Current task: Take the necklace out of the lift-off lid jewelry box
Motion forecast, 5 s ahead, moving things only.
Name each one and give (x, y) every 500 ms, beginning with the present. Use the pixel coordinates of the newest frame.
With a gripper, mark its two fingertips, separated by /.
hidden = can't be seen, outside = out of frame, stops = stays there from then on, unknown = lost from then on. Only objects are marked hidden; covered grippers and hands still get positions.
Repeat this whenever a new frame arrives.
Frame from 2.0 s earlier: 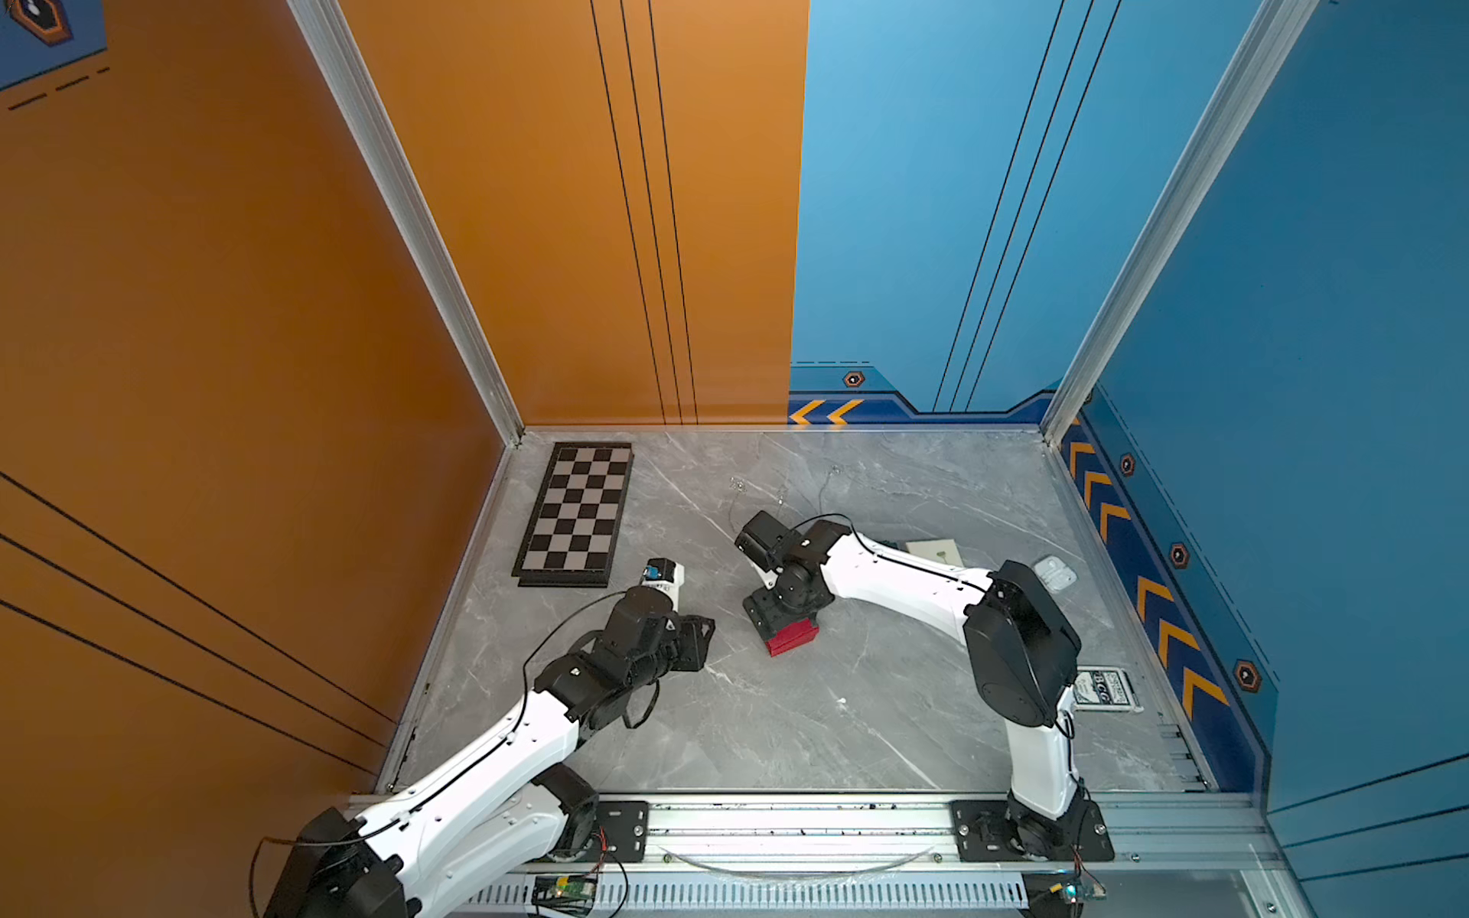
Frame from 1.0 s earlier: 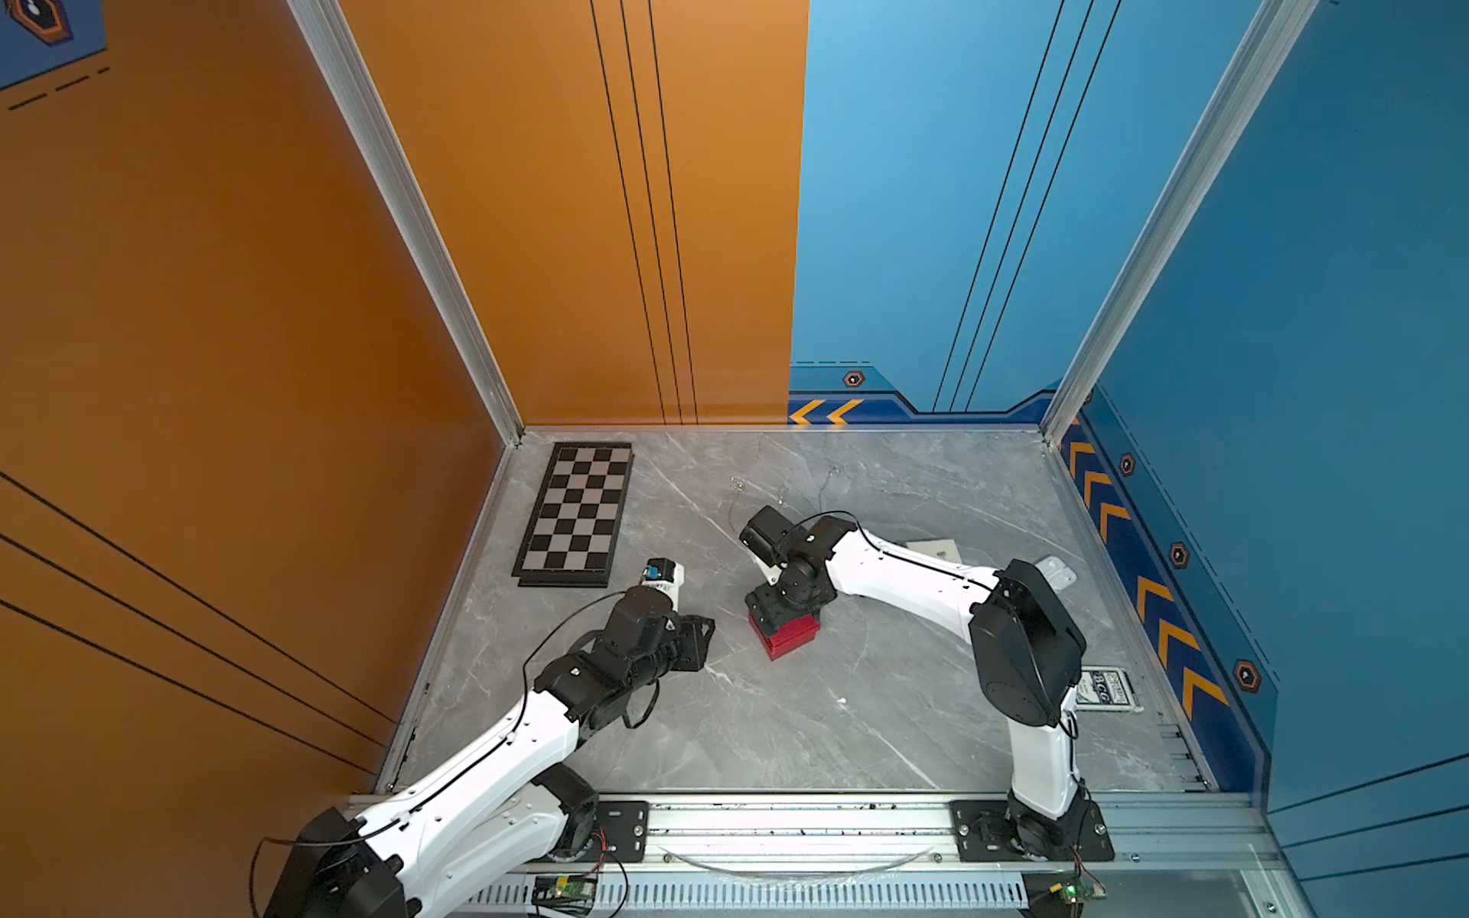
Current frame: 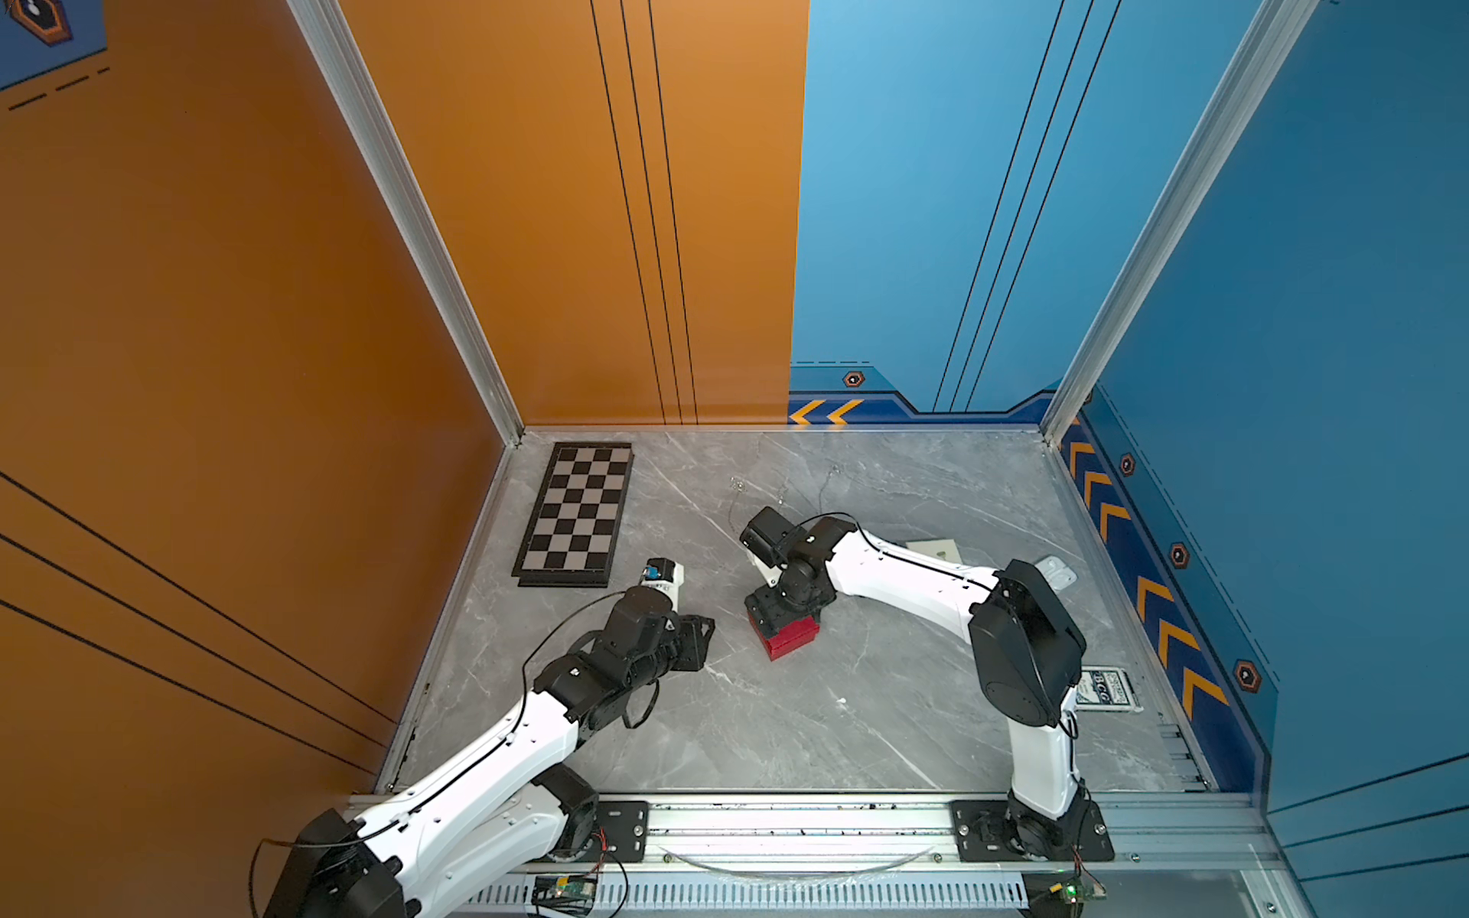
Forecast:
robot's left gripper: (693, 624)/(713, 624) (692, 629)/(711, 629) (690, 629)/(711, 629) (693, 631)/(713, 631) (717, 643)/(731, 643) (743, 639)/(754, 639) (748, 637)/(759, 638) (750, 636)/(761, 636) (754, 634)/(766, 635) (747, 632)/(760, 633) (719, 619)/(734, 619)

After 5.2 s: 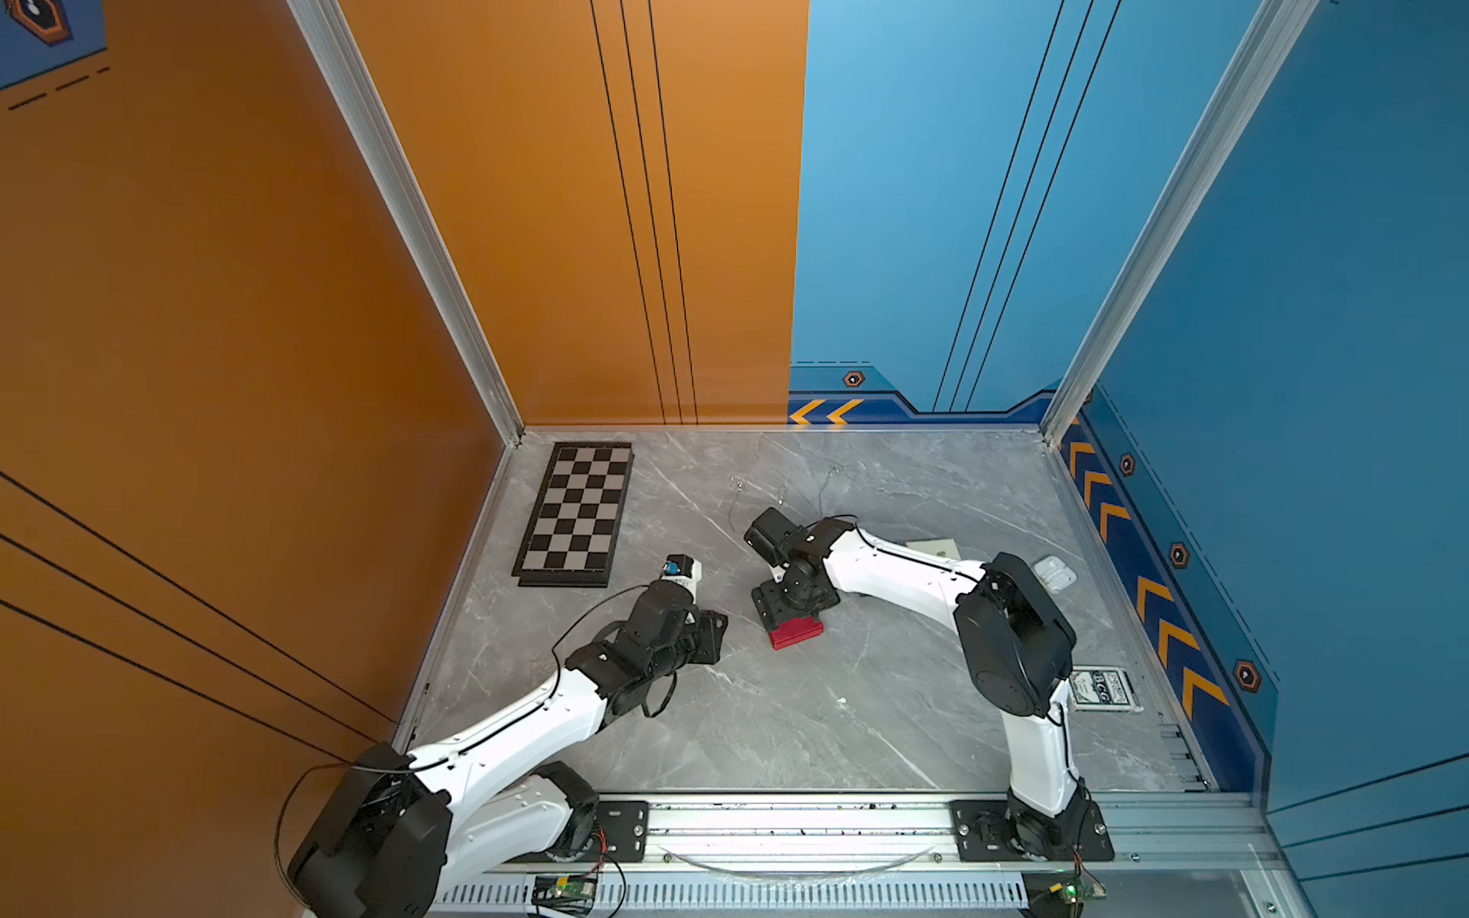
red jewelry box: (790, 617) (815, 569) stops
robot's left gripper: (710, 621)/(726, 621) (702, 625)/(719, 625) (702, 625)/(719, 626) (699, 625)/(718, 625) (684, 616)/(724, 619) (680, 591)/(734, 596) (678, 572)/(733, 579) (676, 578)/(732, 584) stops
robot's right gripper: (769, 619)/(810, 603) (795, 569)/(836, 562) (795, 569)/(838, 562) (795, 568)/(839, 563) (804, 573)/(856, 567) (810, 547)/(863, 540) (903, 527)/(959, 531) (918, 553)/(971, 556) (909, 559)/(959, 562) (904, 564)/(952, 569) (913, 552)/(963, 561)

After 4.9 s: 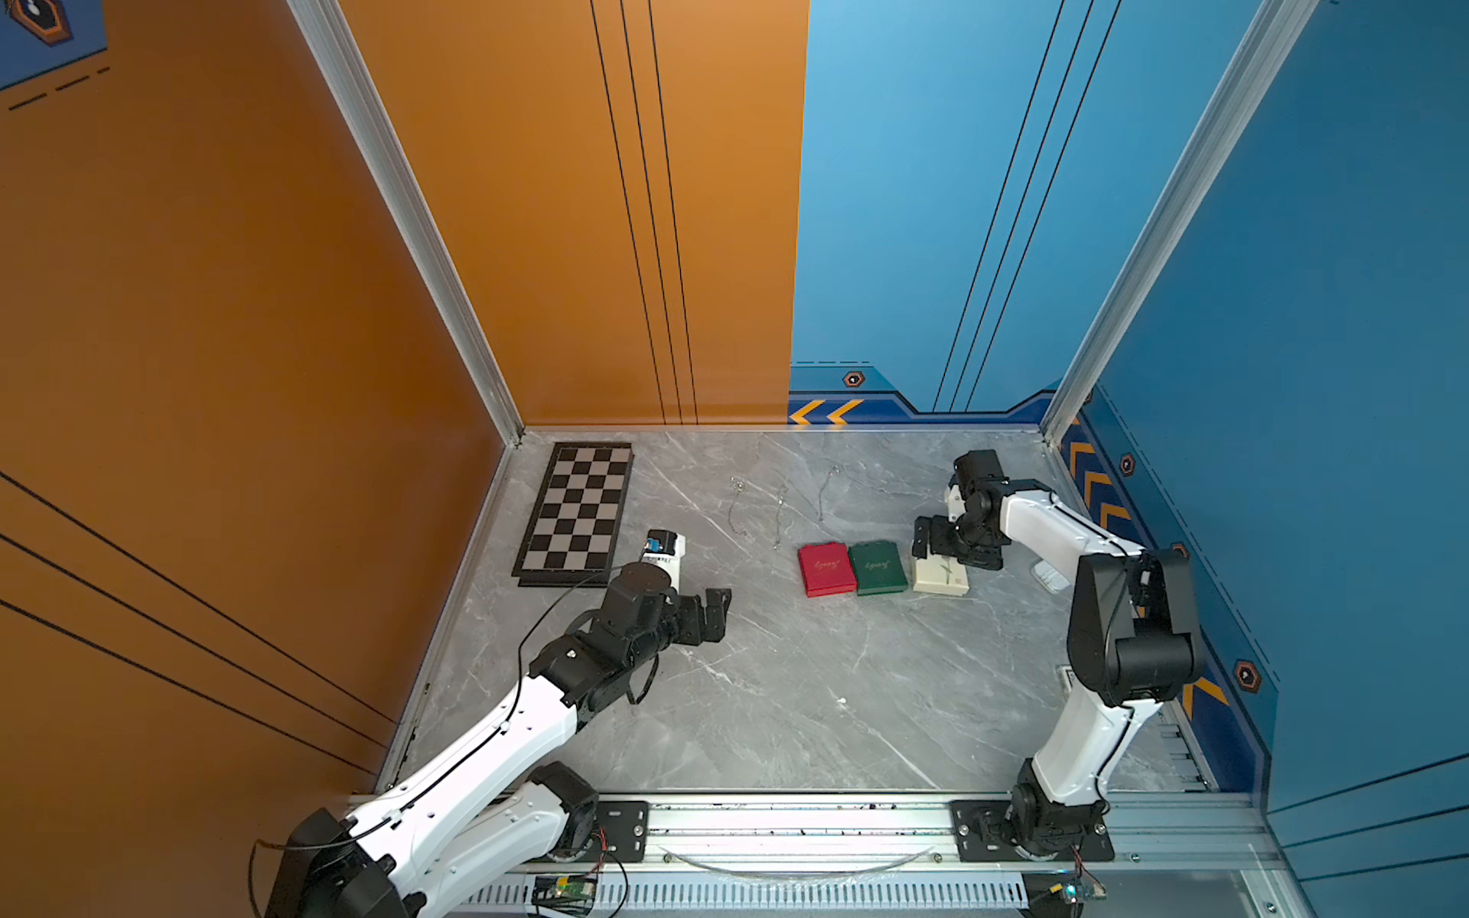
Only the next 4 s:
red jewelry box: (826, 569) (812, 567) (799, 565) (791, 566) stops
green jewelry box: (877, 567) (863, 567) (850, 567) stops
cream jewelry box: (939, 567) (918, 568) (901, 569) stops
robot's left gripper: (674, 589)/(728, 594) (674, 589)/(728, 594) (672, 587)/(726, 592) (662, 575)/(718, 577) (593, 503)/(656, 501) (548, 569)/(603, 558) (585, 556)/(637, 556) stops
robot's right gripper: (914, 552)/(966, 561) (909, 560)/(954, 570) (876, 564)/(918, 571) (898, 535)/(949, 548) (974, 530)/(1030, 552) (984, 529)/(1040, 546) (948, 556)/(1002, 562) stops

